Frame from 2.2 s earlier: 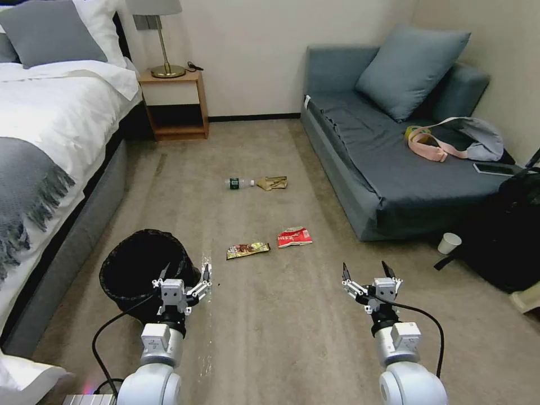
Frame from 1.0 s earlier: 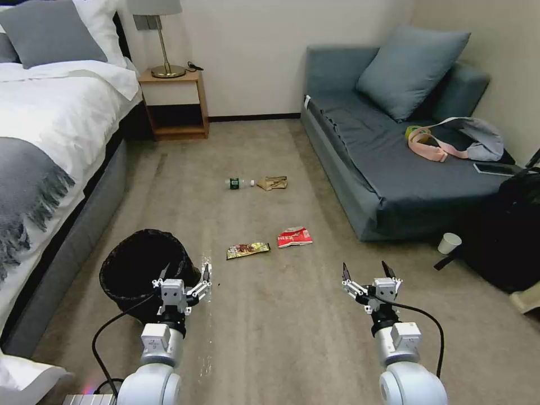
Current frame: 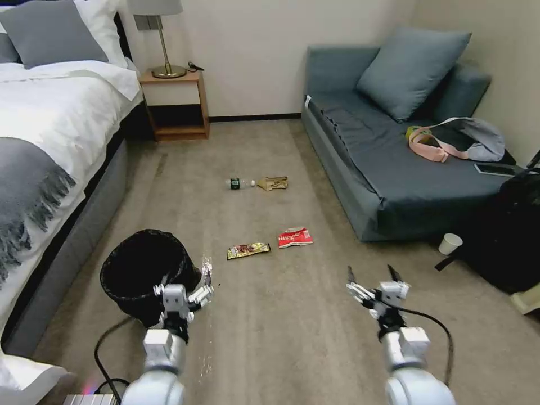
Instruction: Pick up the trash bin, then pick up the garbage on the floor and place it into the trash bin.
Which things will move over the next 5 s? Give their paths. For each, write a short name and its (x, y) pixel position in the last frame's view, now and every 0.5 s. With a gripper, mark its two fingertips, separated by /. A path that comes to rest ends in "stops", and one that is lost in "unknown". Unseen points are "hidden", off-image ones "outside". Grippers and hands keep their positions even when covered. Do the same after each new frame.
robot's left gripper: (172, 277)/(210, 277) (157, 284)/(197, 280) (146, 272)/(188, 268) (75, 245)/(123, 239) (49, 245)/(94, 235) (39, 243)/(83, 233) (62, 255)/(102, 248) (86, 271)/(122, 262) (86, 274)/(121, 263) (91, 275)/(119, 265) (108, 278)/(117, 275)
robot's right gripper: (394, 271)/(354, 271) (453, 302)/(402, 298) (424, 271)/(379, 275) (421, 272)/(377, 276) (416, 273)/(374, 277) (408, 273)/(367, 277) (407, 274)/(366, 278) (408, 276)/(367, 279) (408, 278)/(367, 282) stops

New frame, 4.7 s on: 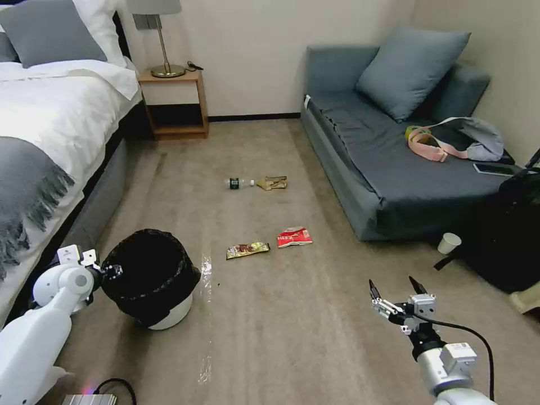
trash bin with black liner: (150, 278) (154, 278) (162, 275) (170, 267) (190, 257) (198, 254) (193, 256) (188, 258) (182, 257) (175, 256) (170, 254)
robot's left gripper: (100, 279)/(120, 271) (113, 278)/(116, 277) (123, 271)/(124, 271) (132, 260)/(132, 260) (153, 248)/(154, 248) (162, 254)/(162, 254) (161, 256)/(162, 256) (153, 255)/(154, 254) (144, 252)/(145, 252) (134, 250)/(135, 250) (129, 249)/(130, 249)
robot's right gripper: (412, 280)/(371, 283) (412, 277)/(371, 280) (413, 276)/(371, 279) (413, 277)/(370, 280) (409, 274)/(366, 281) (403, 272)/(361, 281) (402, 271)/(360, 280) stops

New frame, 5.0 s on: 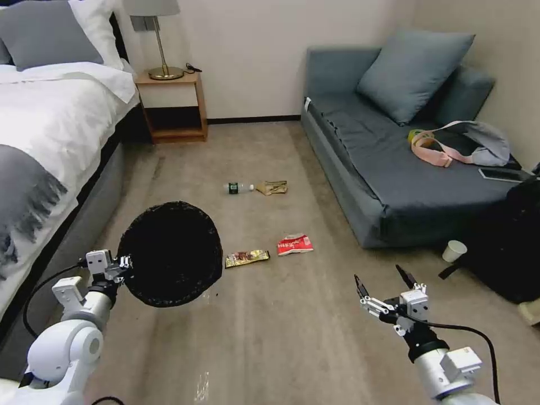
trash bin with black liner: (170, 254) (167, 255) (165, 255) (160, 255) (155, 256) (154, 252) (150, 252) (138, 256) (137, 258) (137, 258) (144, 259)
red snack wrapper: (295, 245) (297, 263) (298, 287) (299, 299) (300, 311) stops
yellow snack wrapper: (247, 258) (246, 278) (243, 304) (241, 318) (240, 331) stops
robot's left gripper: (129, 249)/(130, 249) (127, 250)/(128, 250) (124, 250)/(124, 250) (120, 252)/(121, 252) (116, 246)/(117, 246) (111, 243)/(112, 243) (109, 245)/(110, 245) (94, 251)/(95, 251) (92, 252)/(93, 251) (93, 252)/(93, 252) (99, 251)/(99, 251)
robot's right gripper: (399, 269)/(357, 279) (398, 269)/(356, 279) (396, 269)/(355, 279) (390, 264)/(350, 277) (378, 248)/(345, 266) (338, 248)/(315, 270) (309, 281)/(298, 307) (311, 293)/(304, 318) (310, 292)/(304, 317) (305, 300)/(301, 318) (307, 308)/(306, 312)

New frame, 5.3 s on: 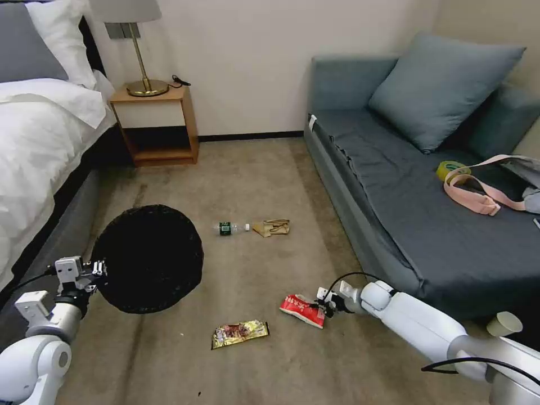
trash bin with black liner: (148, 259) (156, 267) (172, 271) (187, 276) (186, 279) (173, 278) (161, 272) (153, 275) (145, 279) (145, 286) (142, 291)
red snack wrapper: (304, 311) (286, 228) (236, 241) (186, 254) (182, 271) (185, 288) (180, 286) (172, 288) (165, 292) (165, 296) (162, 300)
robot's left gripper: (105, 251)/(105, 251) (115, 260)/(116, 260) (133, 264)/(134, 263) (147, 269)/(148, 269) (147, 274)/(148, 274) (132, 273)/(133, 272) (117, 267)/(117, 267) (113, 273)/(114, 273) (102, 274)/(102, 274) (99, 281)/(100, 281) (93, 286)/(94, 286)
robot's right gripper: (312, 306)/(312, 306) (298, 226)/(298, 226) (229, 229)/(229, 229) (206, 252)/(206, 252) (200, 264)/(198, 268) (206, 238)/(194, 261) (262, 246)/(244, 275) (268, 304)/(257, 337) (251, 322)/(241, 355) (250, 320)/(239, 351) (255, 317)/(244, 346)

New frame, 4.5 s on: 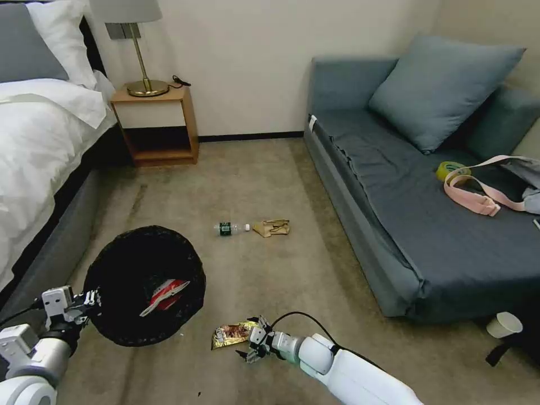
trash bin with black liner: (145, 286) (142, 291) (140, 295) (142, 297) (145, 297) (146, 296) (147, 296) (154, 297) (163, 290) (168, 286) (172, 286)
red snack wrapper: (165, 296) (162, 300) (161, 304) (163, 306) (166, 306) (167, 305) (168, 306) (174, 306) (182, 302) (188, 298) (192, 295)
yellow snack wrapper: (240, 334) (240, 334) (240, 334) (240, 334) (242, 329) (247, 311) (259, 285) (256, 224) (207, 235) (177, 274) (172, 295)
robot's left gripper: (99, 281)/(100, 281) (93, 286)/(94, 286) (93, 290)/(94, 290) (97, 293)/(98, 293) (98, 294)/(99, 293) (100, 293)/(101, 293) (101, 294)/(102, 293) (110, 298)/(111, 297) (122, 286)/(123, 286) (123, 286)/(124, 286) (130, 285)/(130, 284)
robot's right gripper: (250, 320)/(239, 351) (255, 317)/(244, 346) (259, 316)/(248, 345) (264, 314)/(253, 342) (261, 319)/(255, 336) (260, 325)/(258, 329) (266, 305)/(266, 305) (275, 229)/(275, 229) (204, 274)/(204, 274) (184, 302)/(184, 303) (184, 288)/(175, 304)

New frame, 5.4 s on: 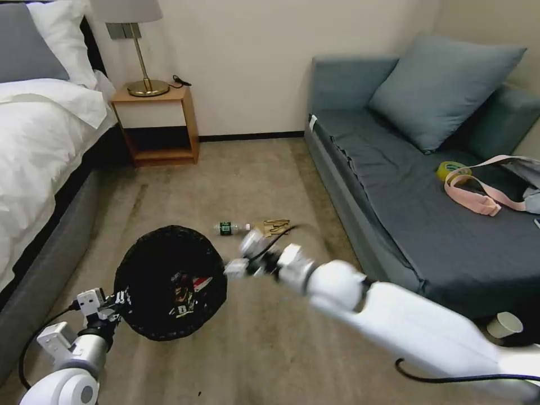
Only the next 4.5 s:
trash bin with black liner: (170, 283) (171, 271) (169, 269) (167, 270) (165, 270) (161, 269) (155, 268) (146, 268) (138, 268) (130, 269)
red snack wrapper: (192, 292) (192, 281) (190, 280) (188, 280) (187, 280) (183, 278) (178, 277) (170, 277) (163, 277) (156, 276)
yellow snack wrapper: (182, 294) (182, 285) (181, 283) (180, 283) (178, 283) (174, 282) (168, 281) (161, 281) (153, 282) (146, 281)
robot's left gripper: (128, 282)/(129, 282) (129, 270)/(130, 270) (126, 273)/(127, 273) (122, 273)/(123, 273) (122, 273)/(123, 273) (118, 272)/(119, 272) (112, 271)/(113, 271) (103, 270)/(104, 270) (99, 271)/(100, 271) (82, 275)/(83, 274)
robot's right gripper: (242, 225)/(223, 251) (374, 195)/(334, 209) (376, 227)/(334, 236) (367, 242)/(326, 251) (365, 244)/(324, 253) (362, 243)/(321, 252) (359, 240)/(319, 250) stops

